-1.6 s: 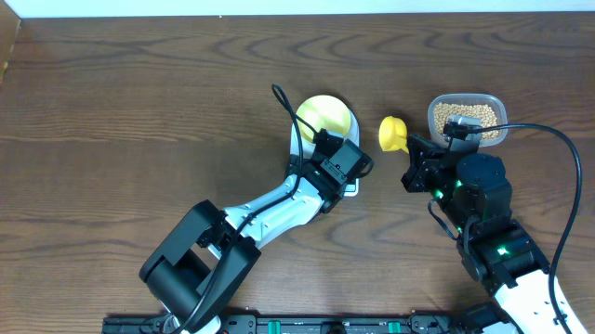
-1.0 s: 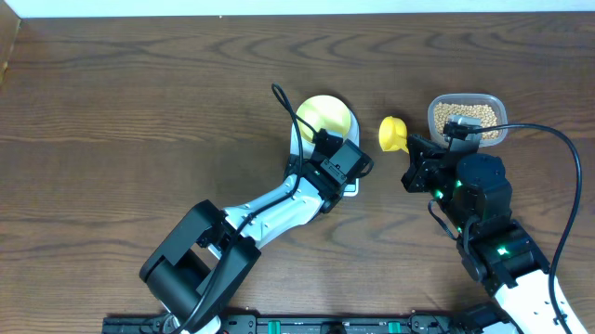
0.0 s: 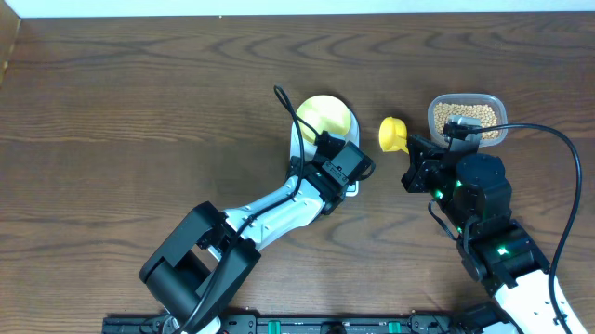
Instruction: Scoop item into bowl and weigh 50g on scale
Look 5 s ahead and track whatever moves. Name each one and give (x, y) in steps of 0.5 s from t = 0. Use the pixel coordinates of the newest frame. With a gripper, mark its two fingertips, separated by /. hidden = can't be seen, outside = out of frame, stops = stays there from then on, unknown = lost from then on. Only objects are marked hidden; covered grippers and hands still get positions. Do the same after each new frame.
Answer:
robot's left gripper: (299, 169)/(332, 178) (298, 169)/(331, 179) (298, 169)/(331, 179) (298, 169)/(331, 179) (294, 165)/(328, 174) (294, 166)/(328, 174) (297, 166)/(330, 176) (297, 168)/(330, 178) (297, 168)/(331, 180) (286, 162)/(321, 174) (267, 152)/(304, 163)

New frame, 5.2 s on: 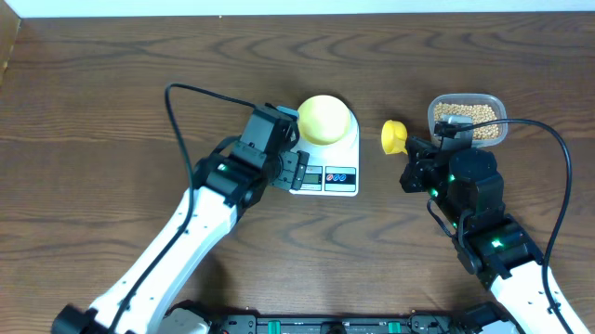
yellow scoop: (398, 139) (400, 138) (401, 141) (402, 149) (403, 155) stops
robot's left gripper: (264, 150)/(302, 162) (260, 143)/(299, 157) (261, 143)/(300, 157) (261, 143)/(300, 157) (261, 143)/(300, 157) (261, 143)/(300, 157) (261, 143)/(300, 157) (261, 143)/(300, 157) (261, 143)/(300, 157) (266, 132)/(305, 147) (277, 151)/(311, 166)
robot's right gripper: (409, 141)/(409, 141) (409, 140)/(409, 140) (409, 143)/(409, 143) (410, 152)/(410, 152) (410, 154)/(410, 154) stops

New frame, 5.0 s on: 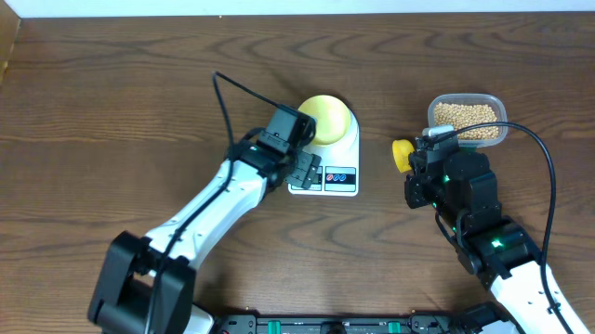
robot's left gripper: (277, 151)/(311, 166) (296, 159)/(327, 175) (298, 156)/(329, 173) (301, 154)/(331, 170) (300, 157)/(331, 173) stops

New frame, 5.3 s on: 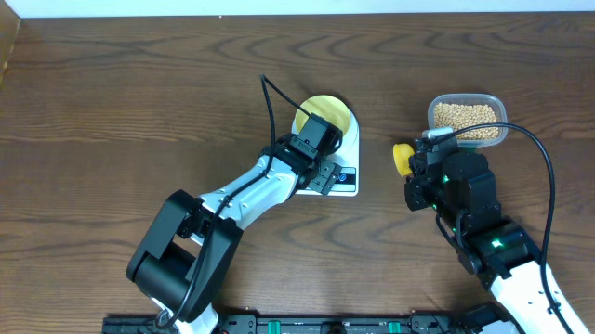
yellow scoop: (407, 161) (407, 161) (407, 161) (407, 161) (407, 161) (407, 161) (408, 162) (408, 165) (409, 169) (414, 166) (420, 161)
robot's left gripper: (300, 158)/(329, 176) (299, 158)/(329, 175) (309, 160)/(338, 179) (309, 160)/(338, 179) (307, 162)/(336, 182) (296, 153)/(327, 171) (293, 156)/(324, 174) (293, 156)/(324, 174) (293, 156)/(324, 174) (294, 151)/(325, 168) (283, 133)/(315, 150)
robot's right gripper: (411, 160)/(411, 160) (411, 160)/(411, 160) (411, 160)/(411, 160) (411, 160)/(411, 160) (411, 160)/(411, 160) (411, 160)/(411, 160) (411, 160)/(411, 160) (412, 162)/(412, 162) (412, 166)/(412, 166) (417, 166)/(417, 166) (427, 164)/(427, 164)

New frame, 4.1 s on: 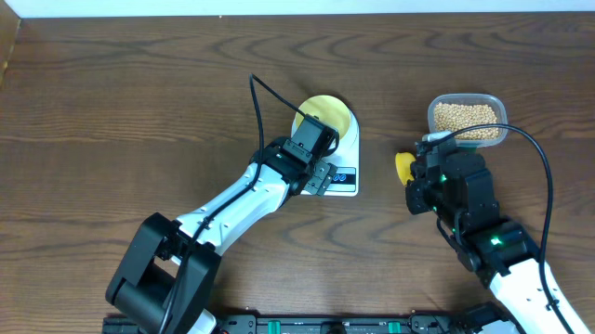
yellow scoop: (409, 170) (415, 165) (421, 161) (427, 156) (443, 140) (444, 134) (443, 119) (449, 114) (459, 115) (470, 117) (481, 119)
robot's left gripper: (293, 156)/(324, 174) (294, 147)/(326, 163) (282, 138)/(314, 156) (293, 140)/(322, 164) (277, 141)/(304, 169) stops
robot's right gripper: (413, 166)/(413, 166) (420, 165)/(420, 165) (427, 163)/(427, 163) (431, 152)/(431, 152) (446, 139)/(446, 139) (446, 133)/(446, 133) (448, 121)/(448, 121) (434, 115)/(434, 115) (478, 120)/(478, 120) (472, 114)/(472, 114) (481, 118)/(481, 118)

